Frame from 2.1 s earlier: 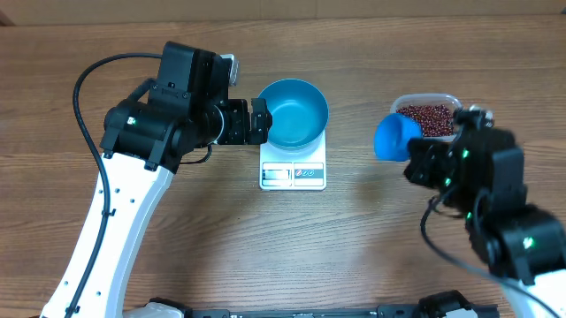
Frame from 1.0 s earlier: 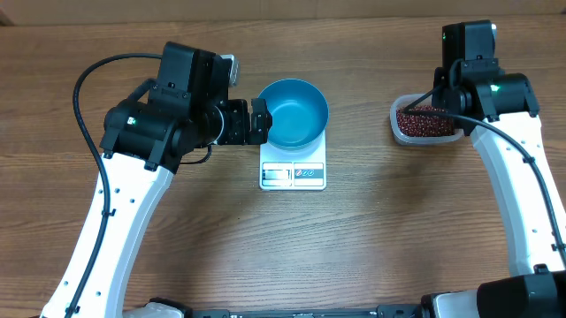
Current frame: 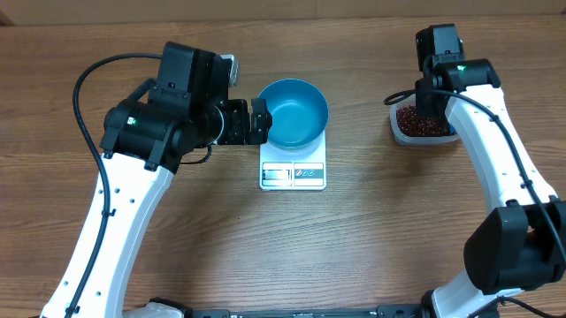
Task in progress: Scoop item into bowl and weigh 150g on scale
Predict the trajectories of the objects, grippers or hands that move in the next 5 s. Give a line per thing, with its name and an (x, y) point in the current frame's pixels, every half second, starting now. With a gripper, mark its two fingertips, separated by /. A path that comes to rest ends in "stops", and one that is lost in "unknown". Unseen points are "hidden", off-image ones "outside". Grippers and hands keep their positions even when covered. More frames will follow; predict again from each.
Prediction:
blue measuring scoop: (455, 121) (451, 121) (448, 120) (445, 121) (441, 122) (436, 121) (435, 120) (432, 120) (429, 119) stops
robot's right gripper: (450, 101)/(450, 101) (442, 102)/(442, 102) (438, 102)/(438, 102) (433, 106)/(433, 106) (424, 110)/(424, 110) (420, 112)/(420, 112) (423, 115)/(423, 115) (420, 115)/(420, 115) (427, 117)/(427, 117) (423, 122)/(424, 122) (421, 126)/(422, 126)

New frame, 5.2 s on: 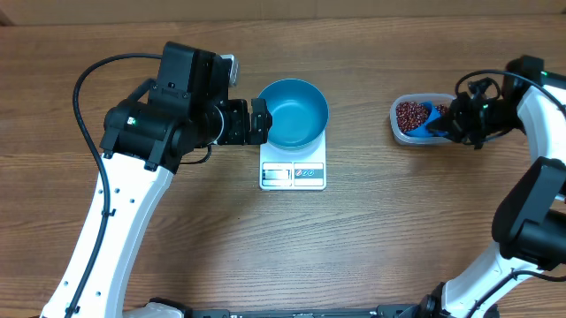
blue measuring scoop: (427, 120) (426, 120) (425, 120) (430, 120) (435, 120) (432, 118) (431, 118) (436, 117) (444, 117) stops
robot's left gripper: (223, 122)/(270, 120) (223, 122)/(270, 120) (223, 122)/(270, 120) (223, 122)/(270, 120) (223, 122)/(270, 120) (223, 122)/(270, 120) (223, 122)/(270, 120) (223, 122)/(270, 120) (239, 120)/(253, 120) (259, 132)/(260, 132) (282, 143)/(282, 143)
robot's right gripper: (429, 129)/(429, 129) (432, 130)/(432, 130) (430, 127)/(430, 127) (443, 129)/(443, 129) (444, 130)/(444, 130) (443, 127)/(443, 127) (442, 126)/(442, 126) (457, 130)/(457, 130) stops

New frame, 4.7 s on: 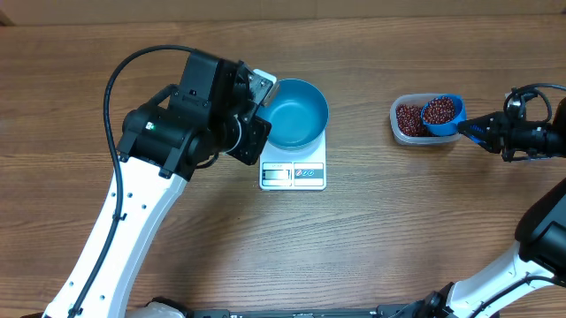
robot's left gripper: (264, 132)/(264, 132) (288, 154)/(288, 154) (293, 159)/(293, 159) (302, 166)/(302, 166) (304, 173)/(304, 173) (313, 173)/(313, 173) (307, 169)/(307, 169) (300, 168)/(300, 168) (300, 168)/(300, 168) (299, 172)/(299, 172) (300, 173)/(300, 173)

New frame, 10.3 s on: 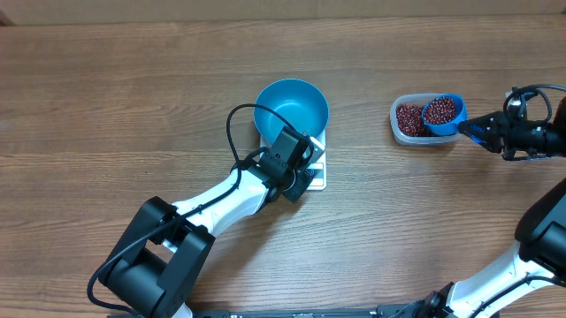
robot's left gripper: (298, 174)/(298, 174) (299, 174)/(299, 174) (300, 172)/(300, 173) (301, 172)/(301, 172) (301, 171)/(301, 171) (299, 170)/(299, 170) (268, 164)/(301, 195) (254, 166)/(290, 197) (242, 165)/(280, 195) (240, 158)/(279, 188) (243, 160)/(281, 191)

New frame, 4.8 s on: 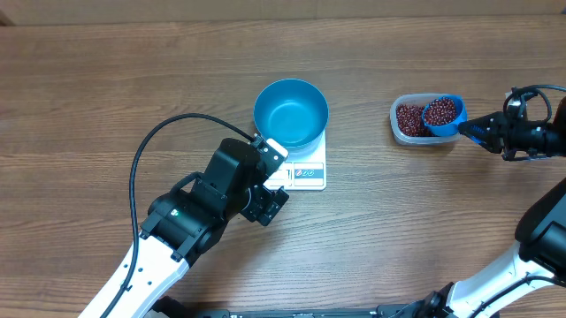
blue measuring scoop: (447, 117) (447, 117) (447, 118) (446, 119) (446, 119) (452, 107) (460, 88) (455, 77) (443, 69) (401, 66) (363, 72)
robot's left gripper: (242, 159)/(280, 190) (247, 161)/(283, 190) (246, 179)/(282, 208) stops
robot's right gripper: (460, 129)/(460, 129) (460, 129)/(460, 129) (459, 129)/(459, 129) (459, 129)/(459, 129) (459, 129)/(459, 129) (466, 120)/(466, 120) (473, 99)/(473, 99) (471, 94)/(471, 94) (458, 85)/(458, 85) (419, 82)/(419, 82) (372, 90)/(372, 90)

